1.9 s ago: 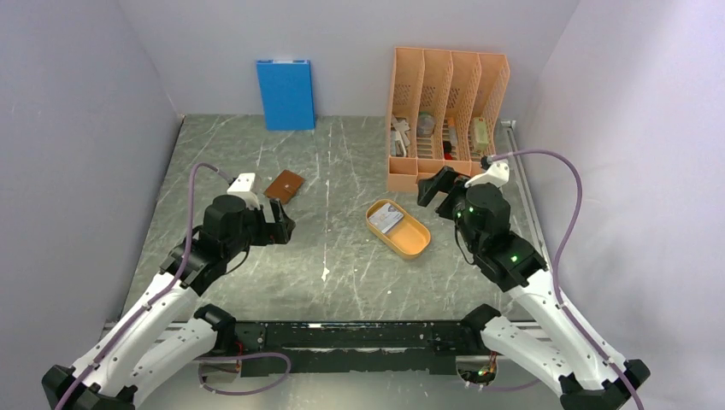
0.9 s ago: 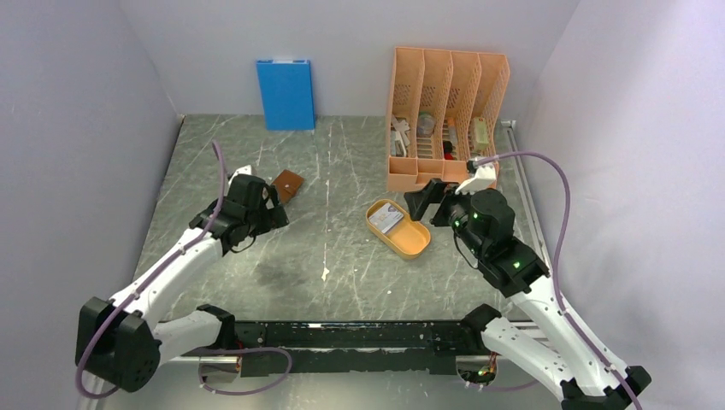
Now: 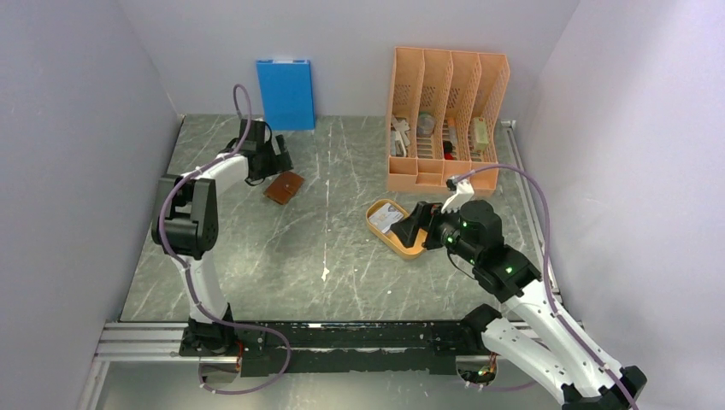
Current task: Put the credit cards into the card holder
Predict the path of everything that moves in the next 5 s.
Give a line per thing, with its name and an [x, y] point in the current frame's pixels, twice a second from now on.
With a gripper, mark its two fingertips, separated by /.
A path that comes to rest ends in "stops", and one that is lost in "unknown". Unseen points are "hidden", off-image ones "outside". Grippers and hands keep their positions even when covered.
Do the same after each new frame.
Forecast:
brown leather card holder: [284, 187] [289, 189] [308, 236] [318, 259] [320, 262] [321, 264] [317, 262] [313, 260] stops
robot's left gripper: [266, 176]/[292, 168] [276, 187]/[301, 183] [292, 224]/[307, 223] [295, 267]/[319, 259] [292, 279]/[313, 273] [292, 281]/[312, 276] [296, 281]/[315, 276] [301, 282]/[312, 279] [295, 276]/[306, 273] [307, 263]/[307, 263] [301, 265]/[301, 265]
robot's right gripper: [393, 225]/[419, 223] [395, 224]/[421, 222] [400, 223]/[426, 220] [391, 234]/[414, 233] [346, 268]/[366, 266] [340, 263]/[357, 265] [334, 264]/[346, 266] [323, 257]/[330, 258] [322, 246]/[334, 245] [311, 251]/[322, 247] [310, 254]/[322, 251]

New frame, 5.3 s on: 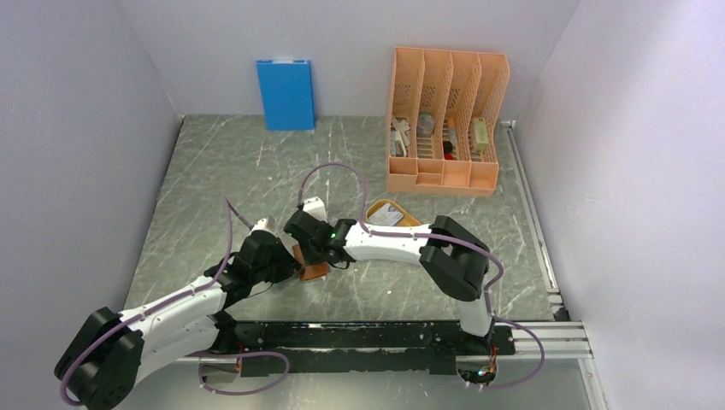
robot's left gripper: [301, 266]/[302, 266] [301, 266]/[301, 266] [302, 266]/[302, 266] [304, 265]/[304, 265] [306, 262]/[306, 262] [293, 261]/[316, 252] [297, 258]/[322, 251] [303, 253]/[328, 247] [311, 254]/[325, 250] [314, 251]/[318, 250] [304, 254]/[306, 254]
robot's right gripper: [309, 256]/[321, 252] [312, 256]/[322, 252] [317, 254]/[318, 254] [321, 253]/[321, 253] [336, 252]/[337, 252] [344, 252]/[344, 252] [333, 248]/[333, 248] [334, 248]/[334, 248] [335, 247]/[335, 247] [344, 252]/[345, 252] [355, 258]/[355, 258]

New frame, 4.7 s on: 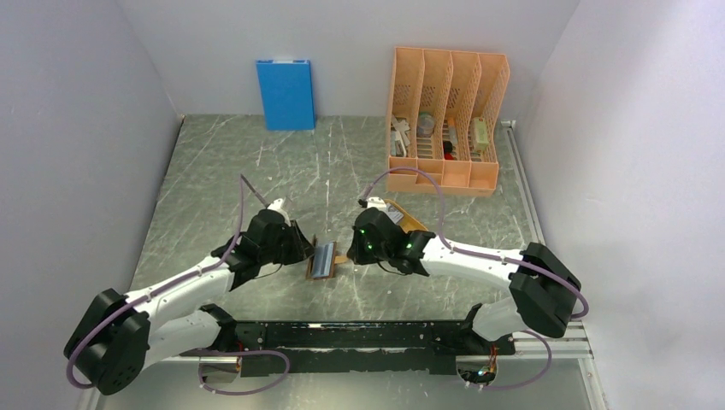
robot's left gripper: [312, 252]/[316, 251] [295, 268]/[297, 267] [294, 270]/[296, 269] [295, 270]/[295, 270] [294, 270]/[295, 270] [295, 270]/[295, 270] [295, 270]/[296, 270] [297, 269]/[298, 269] [290, 256]/[314, 250] [304, 257]/[325, 255] [310, 268]/[332, 267]
robot's right gripper: [350, 253]/[350, 253] [357, 259]/[357, 259] [346, 255]/[363, 254] [339, 279]/[352, 279] [339, 275]/[351, 276] [337, 268]/[350, 270] [338, 274]/[346, 275] [337, 275]/[337, 275] stops

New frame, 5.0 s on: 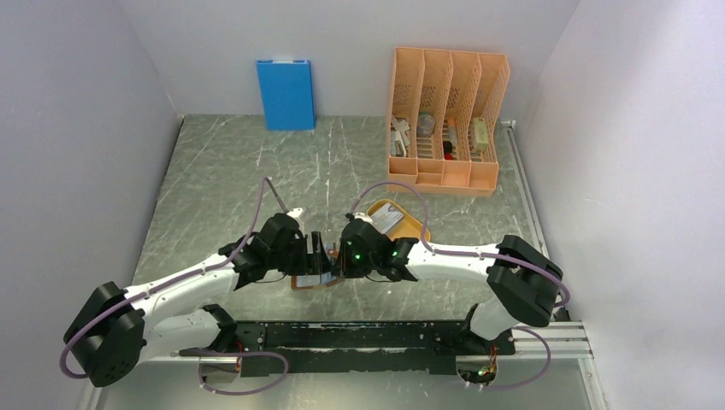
robot's left gripper: [310, 268]/[332, 267] [313, 262]/[330, 262] [317, 259]/[323, 259] [306, 259]/[309, 259] [297, 265]/[299, 265] [315, 259]/[319, 259] [316, 266]/[335, 266] [322, 264]/[336, 265] [327, 261]/[329, 262] stops
robot's right gripper: [333, 273]/[333, 273] [333, 274]/[333, 274] [335, 273]/[335, 273] [336, 272]/[337, 272] [340, 274]/[341, 274] [339, 275]/[345, 275] [340, 275]/[341, 275] [341, 276]/[343, 276] [337, 277]/[346, 277] [347, 271]/[352, 272] [346, 271]/[352, 272]

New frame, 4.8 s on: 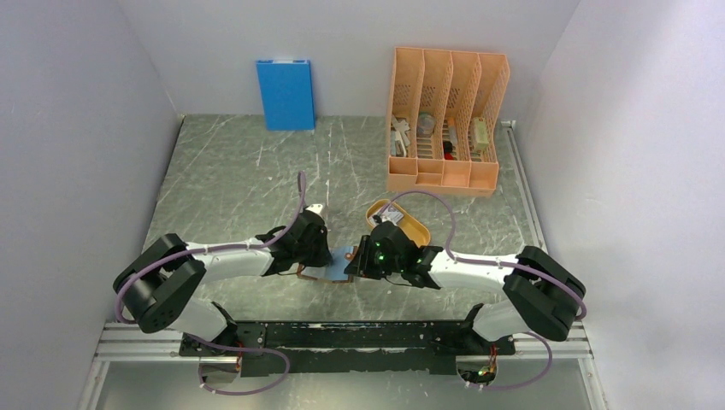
robot's left gripper: [330, 259]/[331, 259] [331, 259]/[331, 259] [333, 258]/[333, 258] [333, 258]/[333, 258] [333, 258]/[333, 258] [316, 263]/[333, 263] [313, 263]/[333, 263] [314, 263]/[330, 264] [320, 263]/[324, 263] [326, 259]/[326, 259] [326, 259]/[326, 259]
robot's right gripper: [346, 270]/[352, 271] [348, 272]/[353, 273] [351, 265]/[357, 267] [352, 267]/[358, 269] [348, 268]/[357, 271] [343, 267]/[356, 270] [337, 265]/[351, 268] [343, 265]/[351, 267] [341, 267]/[350, 269] [347, 262]/[353, 263] [342, 250]/[348, 250]

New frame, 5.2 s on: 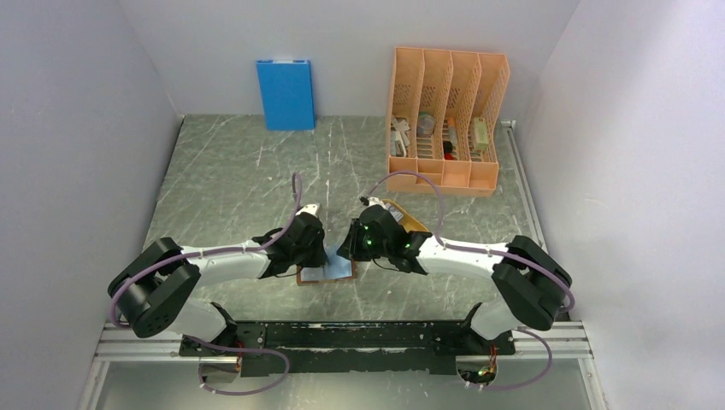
robot's left gripper: [326, 259]/[326, 259] [326, 259]/[326, 259] [325, 260]/[326, 260] [315, 264]/[325, 264] [307, 260]/[322, 260] [293, 265]/[306, 262] [296, 272]/[305, 271] [301, 262]/[312, 261] [286, 245]/[311, 242] [279, 245]/[305, 244] [278, 247]/[304, 246]
robot's right gripper: [338, 252]/[341, 252] [344, 254]/[346, 254] [340, 259]/[342, 259] [334, 262]/[336, 262] [323, 264]/[325, 264] [312, 276]/[314, 275] [317, 275]/[323, 274] [336, 265]/[345, 264] [371, 215]/[392, 223] [385, 217]/[404, 232] [388, 218]/[403, 233]

